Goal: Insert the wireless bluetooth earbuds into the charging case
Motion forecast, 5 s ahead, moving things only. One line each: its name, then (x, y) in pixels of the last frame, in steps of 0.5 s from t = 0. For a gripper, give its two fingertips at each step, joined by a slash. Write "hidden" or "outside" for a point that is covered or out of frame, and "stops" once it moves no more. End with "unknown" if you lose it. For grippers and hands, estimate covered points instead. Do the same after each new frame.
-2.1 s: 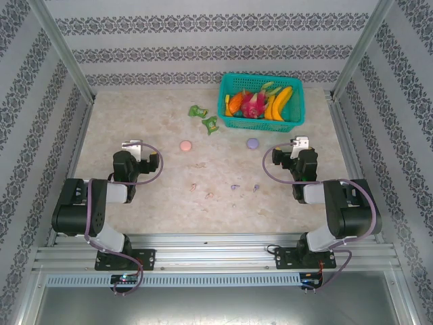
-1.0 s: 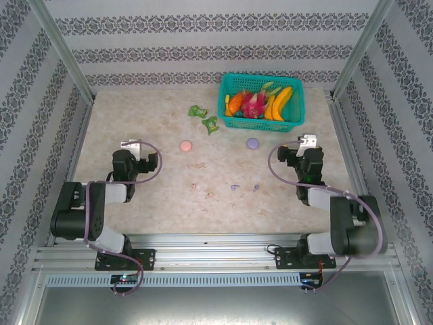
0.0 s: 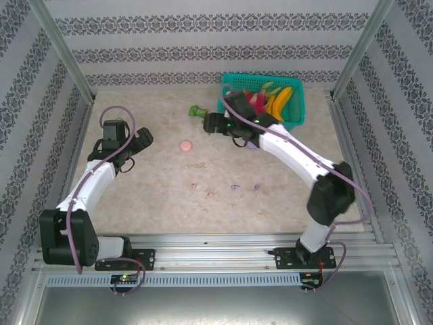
pink round charging case: (185, 146) (185, 146) hidden hidden hidden hidden hidden hidden hidden (196, 164) (196, 164)
robot's left gripper: (127, 148)/(147, 136) (129, 158)/(148, 145) (127, 162)/(146, 148) (127, 163)/(146, 149) (127, 163)/(146, 149) (128, 164)/(147, 150) (133, 169)/(150, 154) (133, 169)/(151, 153) (136, 178)/(153, 162) (142, 181)/(159, 165) (146, 179)/(162, 163)
robot's right gripper: (209, 124)/(229, 127) (184, 139)/(203, 139) (182, 143)/(199, 143) (180, 145)/(195, 145) (181, 146)/(192, 146) (188, 155)/(198, 154) (195, 164)/(207, 164) (193, 158)/(210, 158) (190, 152)/(208, 154) (188, 159)/(206, 161) (191, 165)/(202, 164)

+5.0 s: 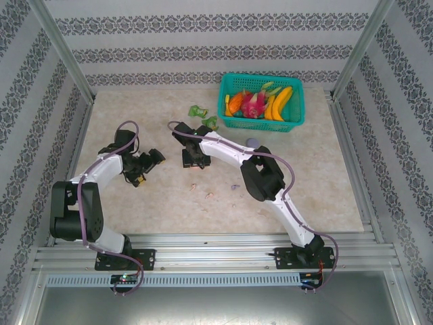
pink round charging case: (196, 164) (198, 165) (198, 164) (198, 164) (189, 166) (183, 168) (183, 168) stops
robot's left gripper: (146, 179)/(162, 163) (148, 176)/(164, 161) (149, 176)/(165, 161) (149, 176)/(166, 160) (149, 173)/(165, 158) (147, 171)/(164, 156) stops
robot's right gripper: (191, 165)/(202, 164) (193, 166)/(207, 160) (195, 143)/(212, 142) (189, 158)/(206, 157) (180, 164)/(195, 163) (175, 170)/(190, 165) (174, 172)/(191, 165) (184, 174)/(200, 166) (202, 160)/(219, 155) (178, 159)/(196, 154) (181, 170)/(198, 162)

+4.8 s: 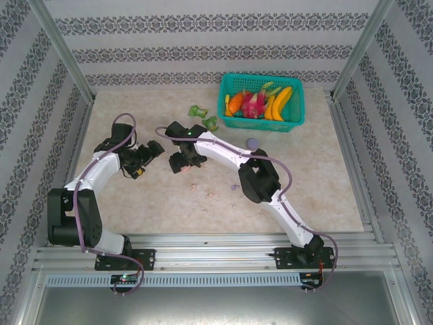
pink round charging case: (185, 166) (186, 165) hidden (186, 163) (186, 163) (189, 164) (193, 165) stops
robot's right gripper: (179, 169)/(197, 162) (184, 171)/(201, 164) (192, 169)/(209, 162) (181, 146)/(200, 146) (180, 156)/(199, 155) (183, 162)/(201, 160) (189, 167)/(207, 165) (185, 162)/(203, 159) (186, 163)/(204, 159) (186, 170)/(203, 165) (187, 169)/(202, 165)

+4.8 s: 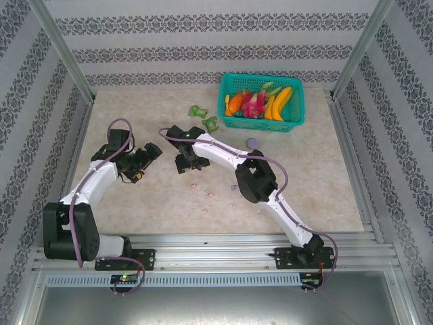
pink round charging case: (194, 165) (194, 165) (194, 165) (197, 164) (203, 159) (207, 146) (206, 143) stops
robot's left gripper: (144, 172)/(160, 156) (144, 172)/(160, 156) (145, 173)/(161, 156) (147, 177)/(162, 161) (155, 171)/(169, 157) (176, 162)/(190, 153) (185, 158)/(198, 152) (192, 157)/(201, 153) (197, 153)/(205, 149) (197, 150)/(204, 145) (195, 147)/(203, 142)
robot's right gripper: (187, 170)/(203, 165) (187, 169)/(202, 165) (189, 168)/(202, 165) (191, 167)/(202, 165) (200, 159)/(211, 158) (204, 144)/(215, 148) (202, 140)/(212, 146) (201, 139)/(209, 147) (201, 138)/(208, 146) (201, 135)/(207, 143) (201, 134)/(207, 143)

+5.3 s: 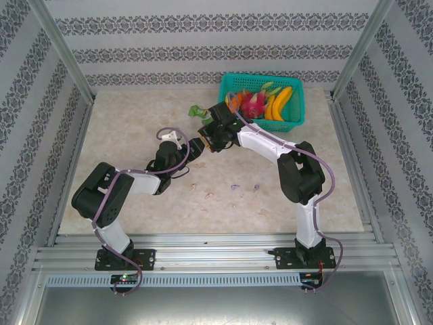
robot's right gripper: (202, 136)/(208, 145) (201, 136)/(206, 145) (200, 136)/(206, 145) (200, 135)/(207, 147) (222, 115)/(232, 131) (218, 137)/(230, 143) (206, 141)/(217, 145) (216, 149)/(226, 154) (217, 146)/(226, 150) (209, 145)/(217, 148) (209, 147)/(215, 150)

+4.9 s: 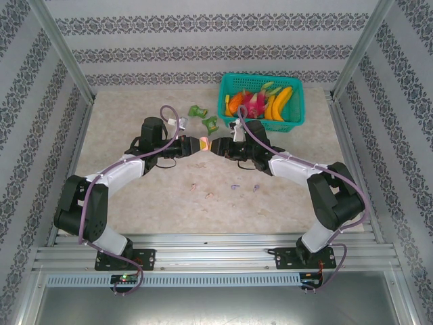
pink round charging case: (204, 144) (204, 143) (204, 141) (205, 141) (207, 138) (207, 129) (216, 129) (212, 142) (211, 141) stops
robot's left gripper: (203, 146)/(204, 145) (203, 146)/(205, 145) (204, 144)/(206, 143) (204, 143)/(206, 143) (199, 144)/(207, 141) (190, 118)/(206, 120) (187, 123)/(204, 128) (194, 139)/(206, 142) (197, 142)/(206, 145) (202, 141)/(208, 142) (204, 143)/(209, 144)
robot's right gripper: (209, 147)/(215, 150) (208, 147)/(214, 149) (209, 143)/(212, 145) (210, 143)/(210, 144) (212, 144)/(212, 144) (214, 131)/(214, 131) (224, 129)/(224, 129) (219, 140)/(219, 140) (216, 138)/(216, 138) stops

